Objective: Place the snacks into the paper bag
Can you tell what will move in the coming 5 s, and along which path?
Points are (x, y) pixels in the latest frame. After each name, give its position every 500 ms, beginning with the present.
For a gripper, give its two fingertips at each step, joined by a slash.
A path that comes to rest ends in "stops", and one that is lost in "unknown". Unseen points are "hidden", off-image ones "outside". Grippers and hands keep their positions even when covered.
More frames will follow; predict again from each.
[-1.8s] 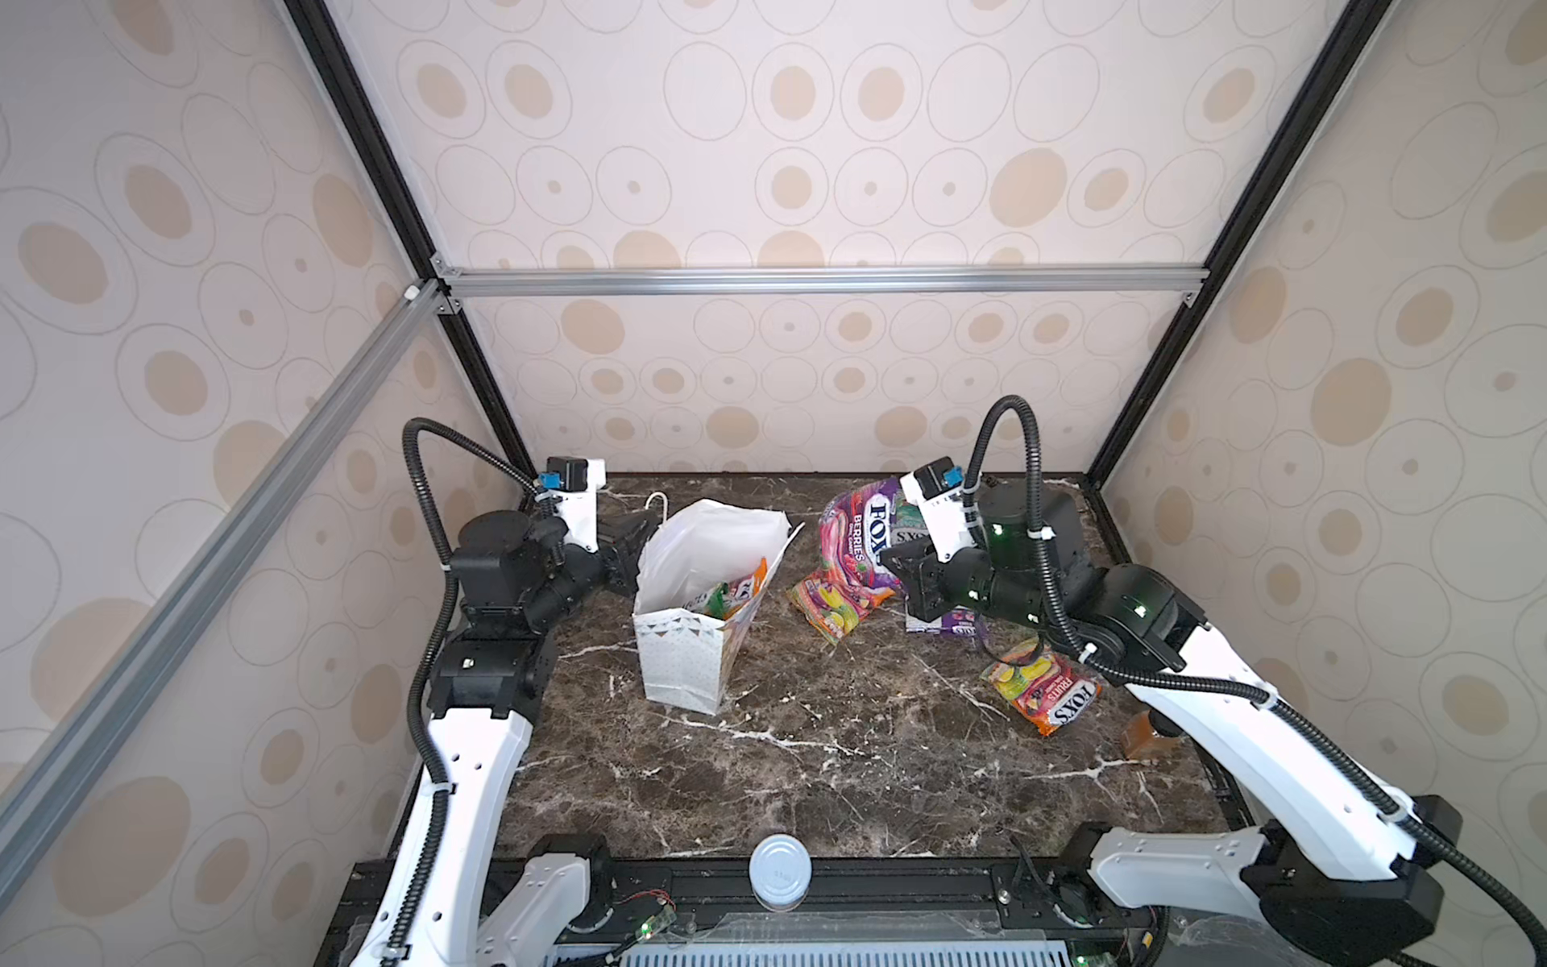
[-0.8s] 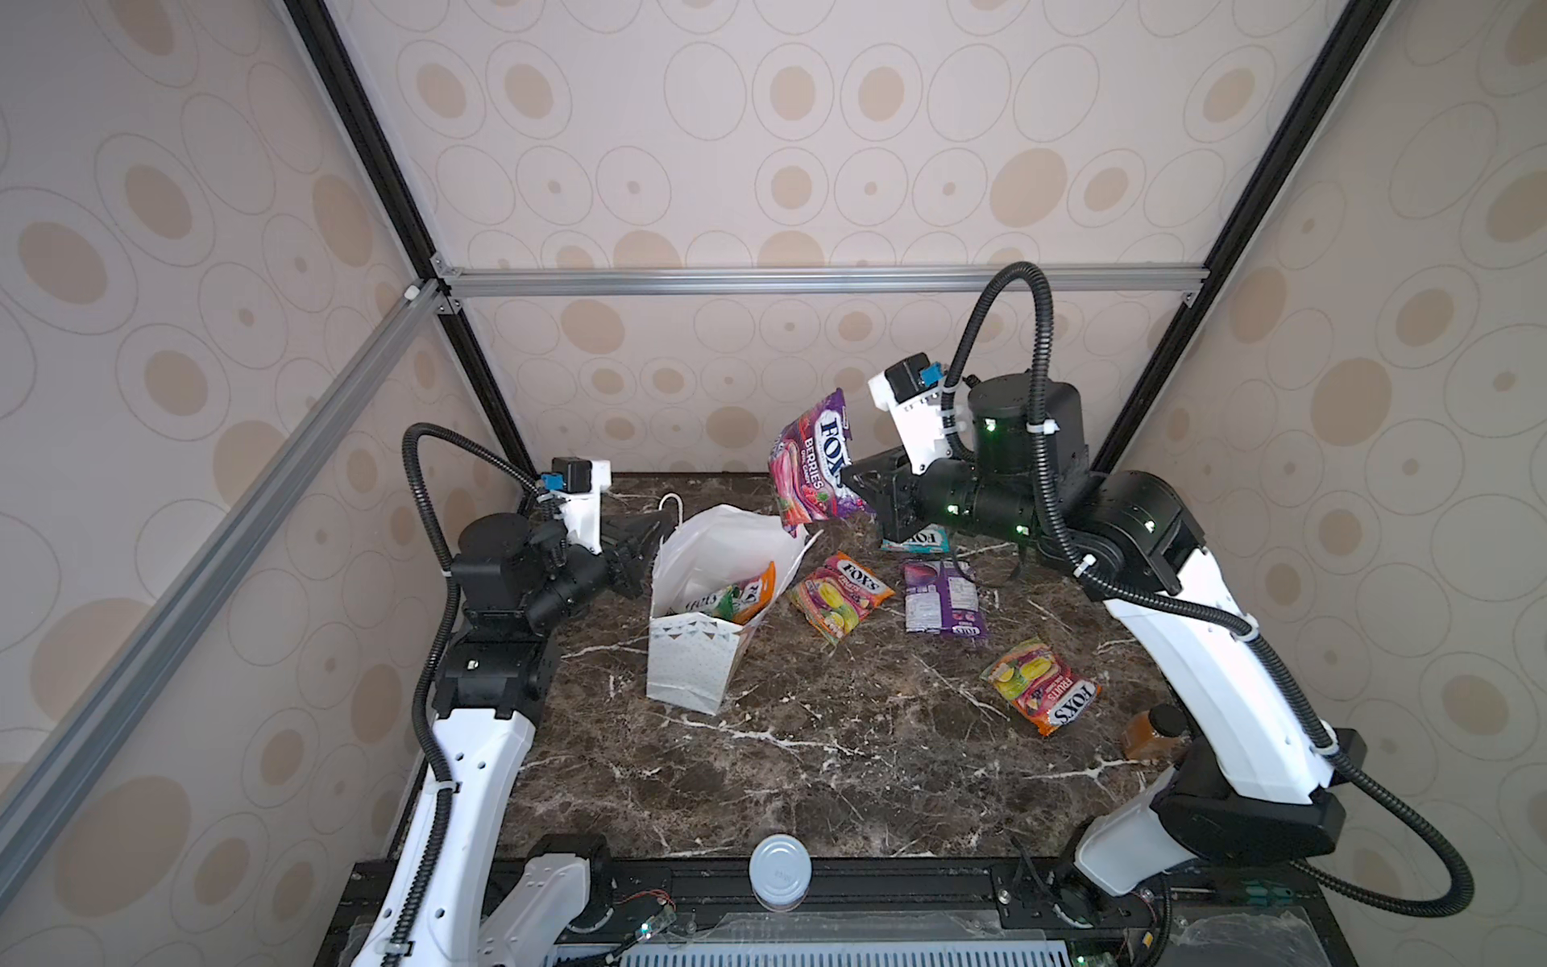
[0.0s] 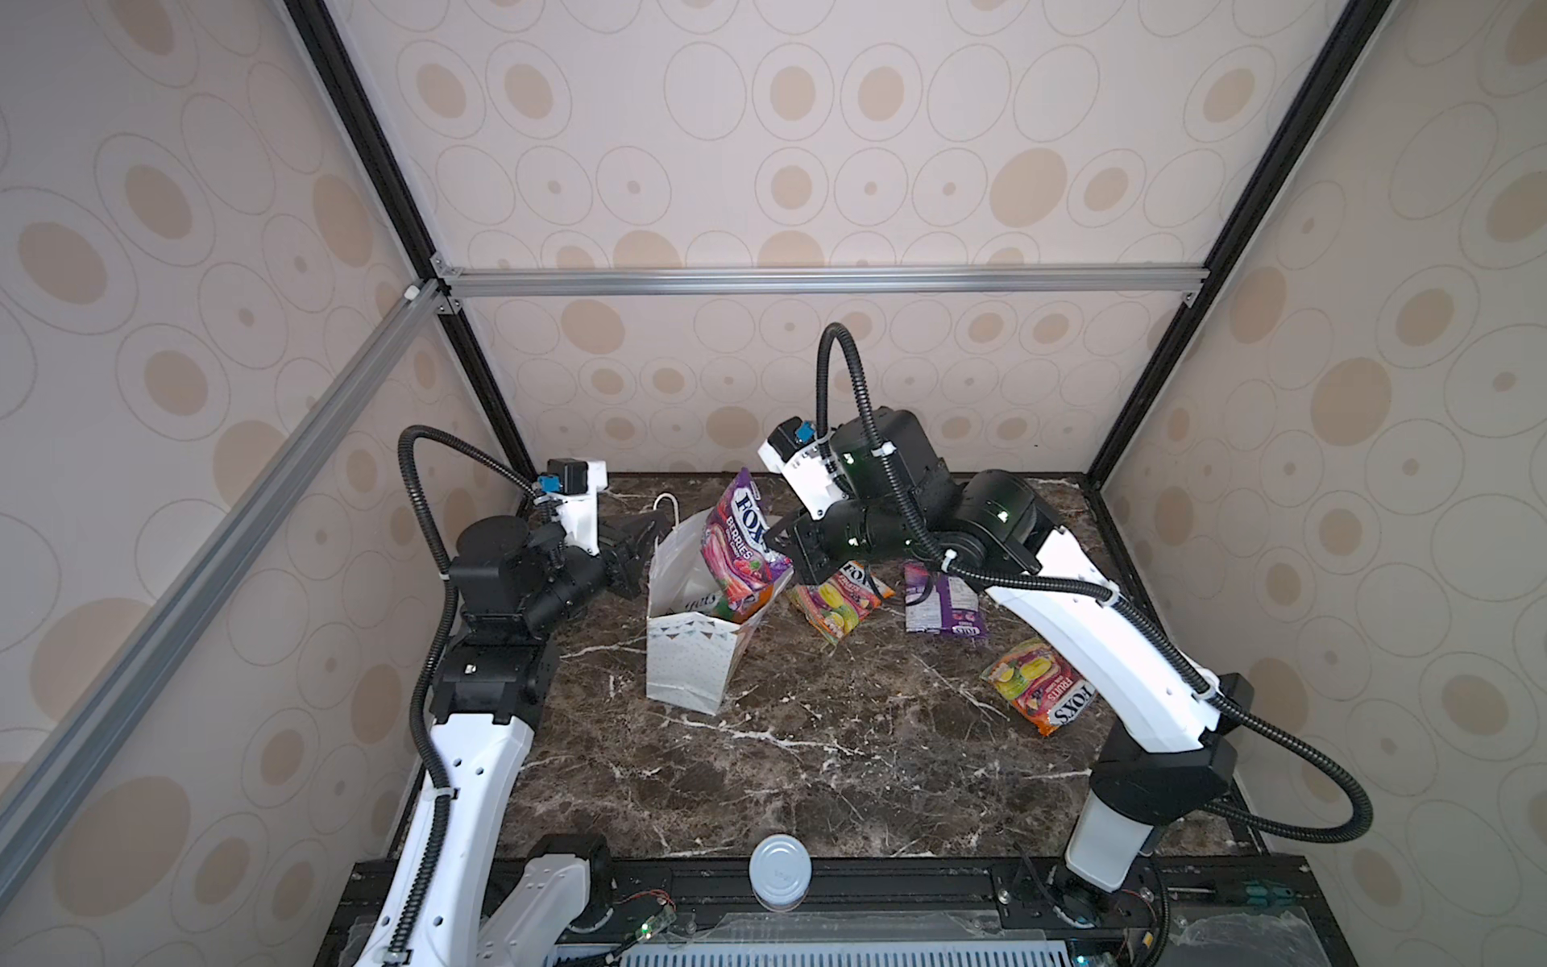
pink Fox's candy packet: (745, 546) (742, 549) (730, 568) (708, 587) (703, 583) (699, 607) stops
robot's right gripper: (761, 539)/(761, 539) (756, 544)/(756, 544) (740, 564)/(740, 564) (711, 594)/(711, 594) (708, 587)/(708, 587) (703, 586)/(711, 576) (718, 568)/(728, 557) (820, 559)/(838, 547) (901, 604)/(927, 593) (950, 636)/(982, 626) (956, 663)/(989, 649)

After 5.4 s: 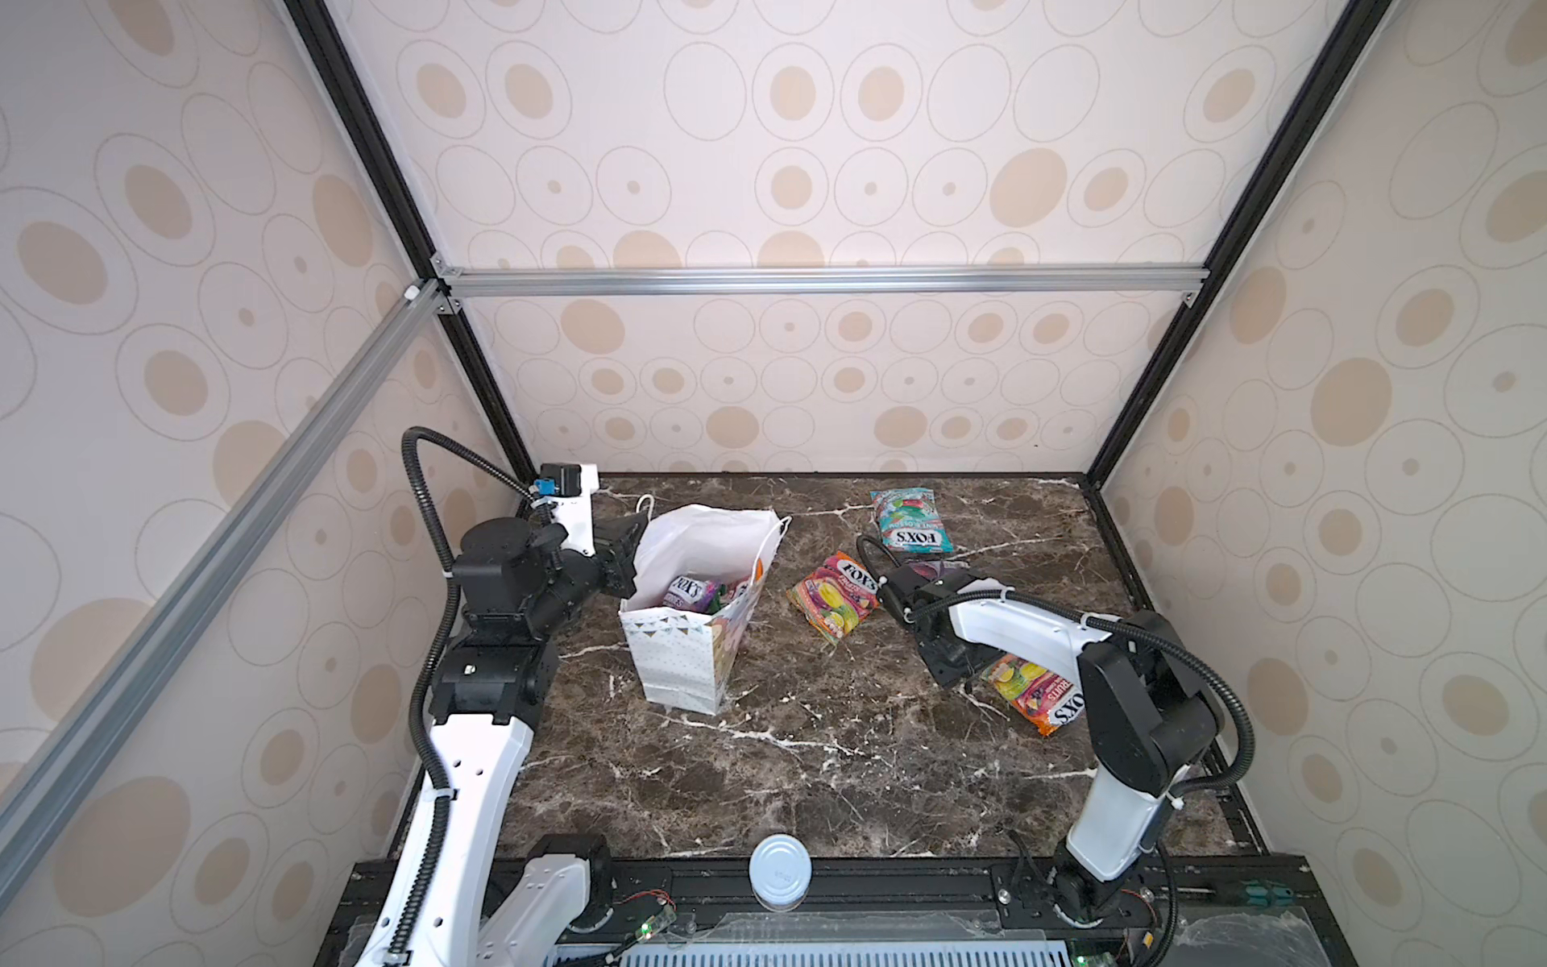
orange Fox's candy packet: (1039, 687) (1039, 687) (1039, 687) (1038, 688) (1037, 689) (1035, 690) (1027, 690) (1009, 686) (986, 673) (968, 651) (949, 625)
robot's right gripper: (957, 673)/(988, 656) (968, 683)/(1000, 664) (977, 691)/(1005, 672) (983, 694)/(1010, 675) (993, 689)/(998, 686) (995, 689)/(995, 689) (984, 685)/(984, 685) (968, 674)/(968, 674) (968, 651)/(968, 651) (967, 641)/(967, 641) (956, 612)/(956, 612)

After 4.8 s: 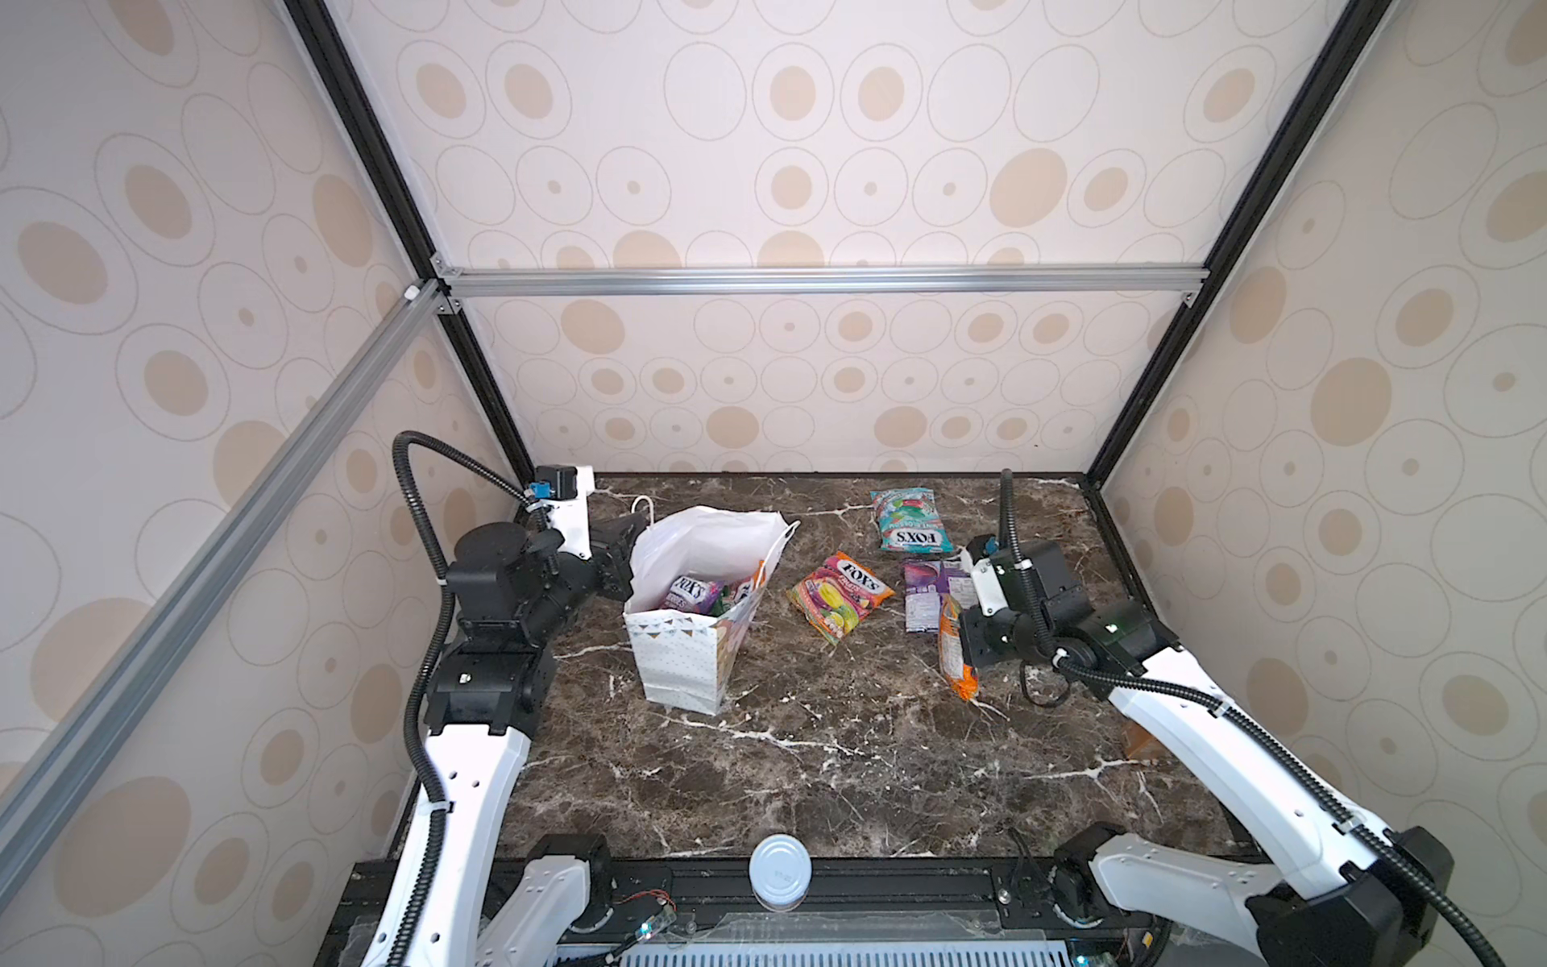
orange Fox's candy packet: (957, 638) (937, 604) (917, 570) (883, 534) (839, 498) (784, 466) (742, 486) (739, 507) (736, 519) (731, 521) (723, 530)
robot's right gripper: (961, 626)/(961, 626) (951, 587)/(951, 587) (933, 551)/(934, 551) (897, 521)/(897, 521) (849, 472)/(849, 472) (795, 436)/(795, 436) (743, 456)/(743, 456) (733, 475)/(733, 475) (729, 486)/(729, 486) (717, 497)/(717, 497) (712, 508)/(712, 507)

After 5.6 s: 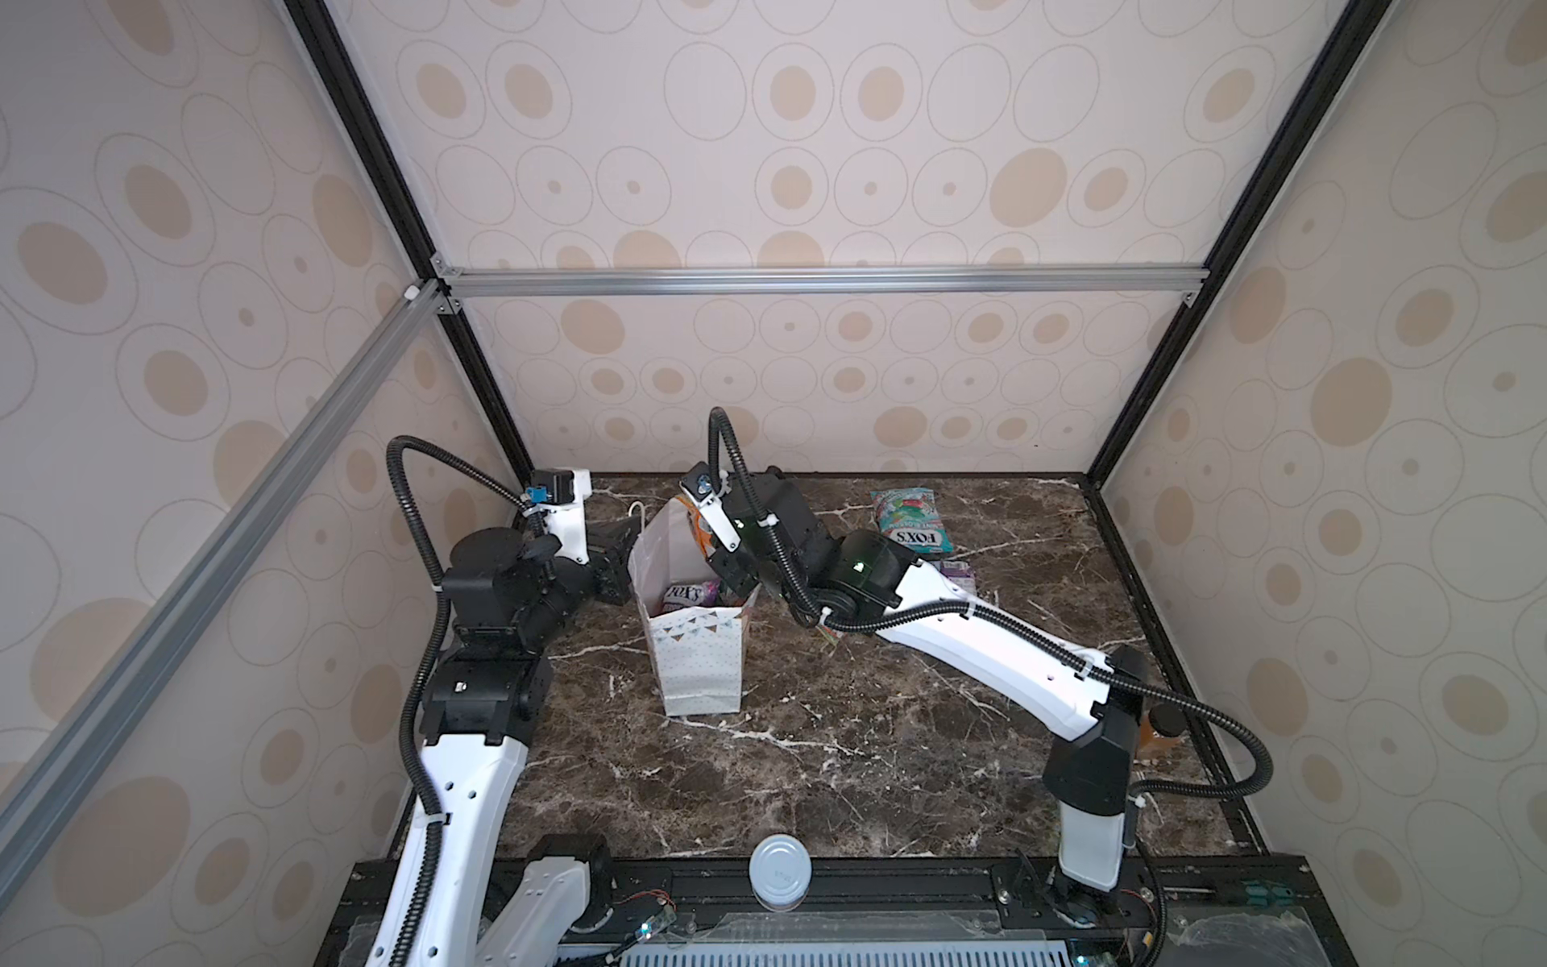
robot's right gripper: (710, 529)/(721, 519) (689, 524)/(709, 505) (717, 538)/(738, 518) (825, 548)/(849, 532) (949, 606)/(975, 601) (967, 634)/(994, 641) (968, 635)/(992, 650) (964, 633)/(986, 652) stops

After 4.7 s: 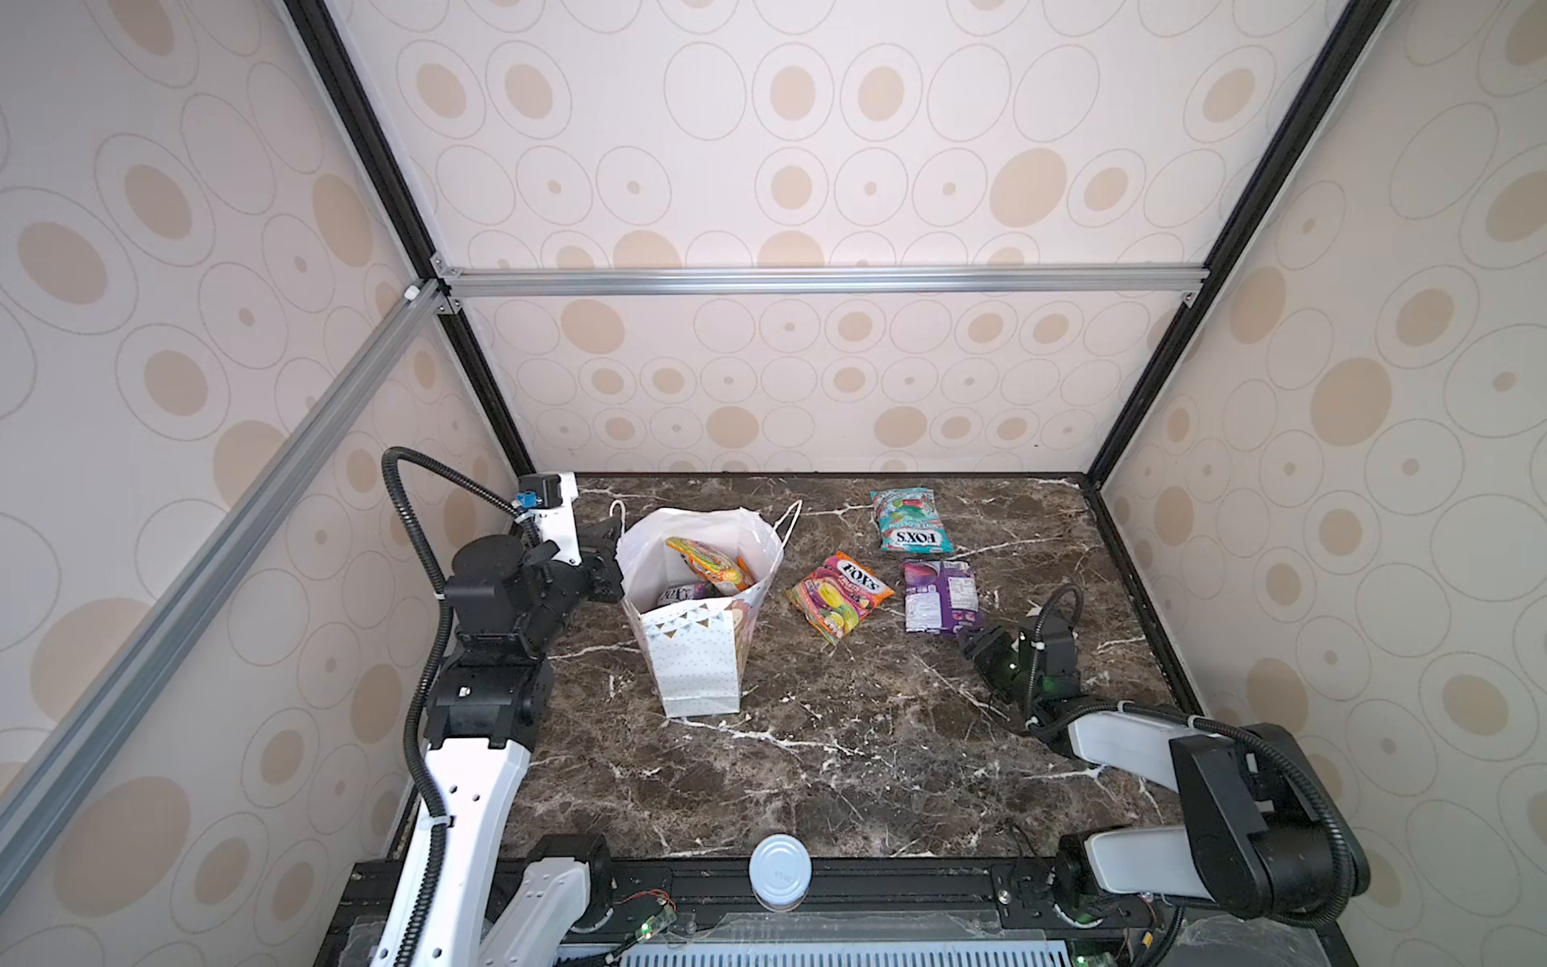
purple Fox's candy packet: (943, 600) (943, 600) (942, 600) (940, 596) (956, 582) (968, 592) (968, 576) (967, 552) (953, 539) (922, 527) (893, 515)
robot's right gripper: (961, 631)/(978, 654) (956, 623)/(972, 646) (961, 625)/(969, 637) (966, 628)/(966, 628) (978, 578)/(978, 578) (978, 561)/(978, 561) (981, 553)/(981, 553) (976, 536)/(976, 536) (963, 521)/(963, 521) (928, 502)/(928, 502) (901, 489)/(901, 489)

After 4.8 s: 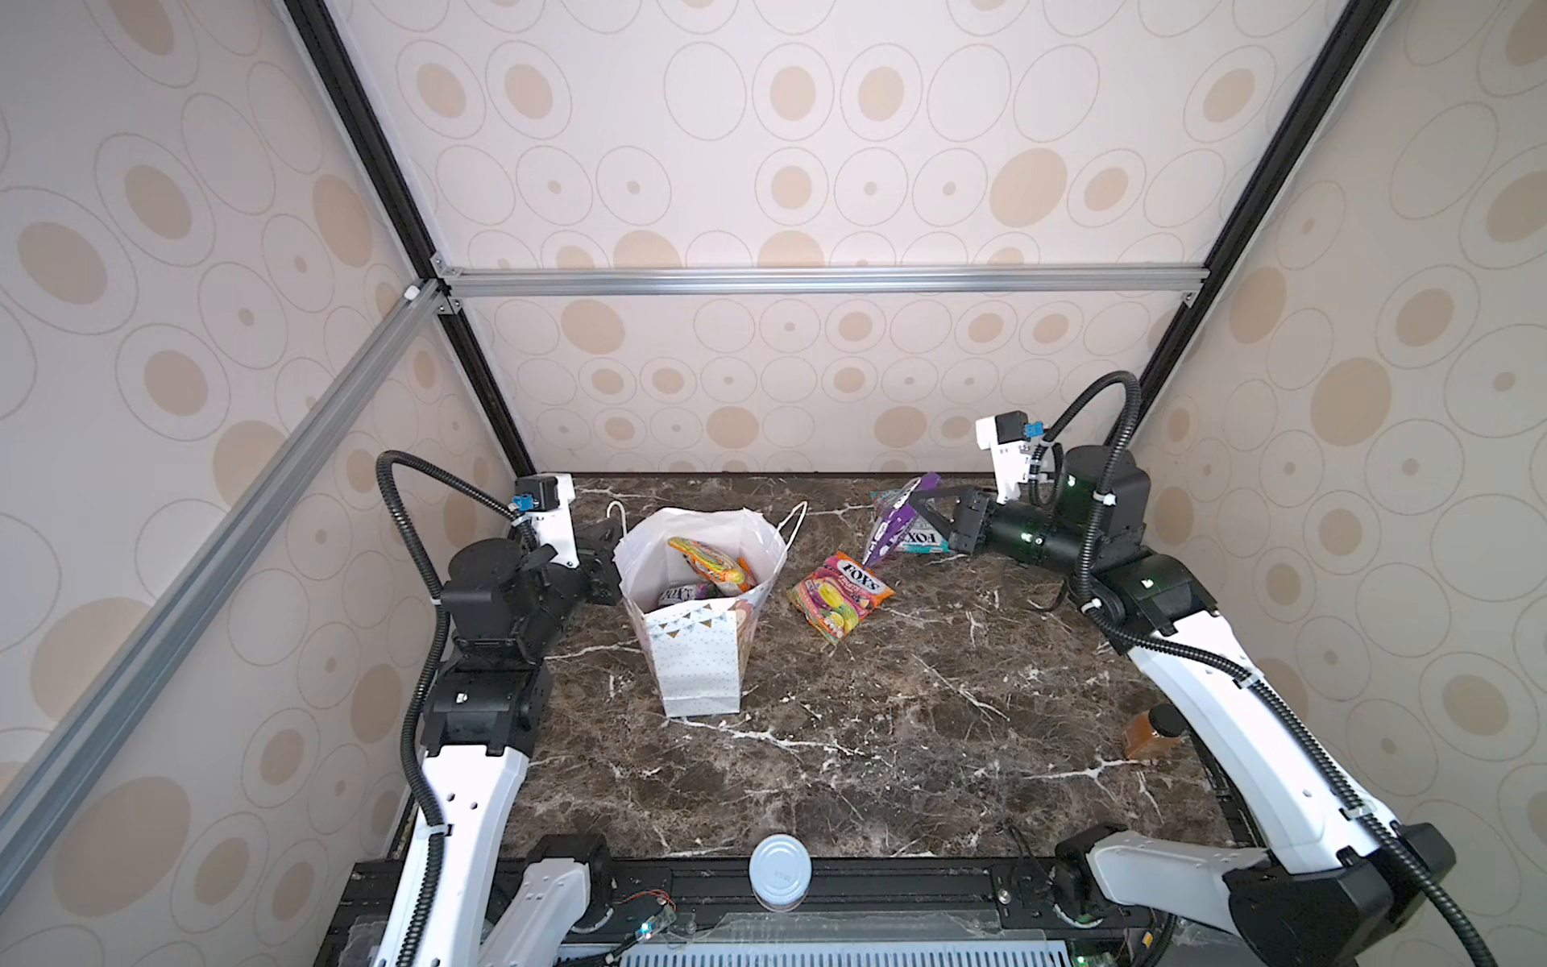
purple Fox's candy packet: (902, 520) (880, 508) (848, 493) (807, 462) (776, 460) (743, 482) (709, 519) (682, 559) (665, 573) (659, 573) (653, 566)
robot's right gripper: (908, 499)/(908, 499) (886, 472)/(886, 472) (849, 456)/(849, 456) (804, 429)/(804, 429) (762, 415)/(762, 415) (726, 448)/(726, 448) (698, 491)/(698, 491) (669, 525)/(669, 525) (647, 540)/(647, 540) (636, 547)/(636, 547) (639, 523)/(639, 523)

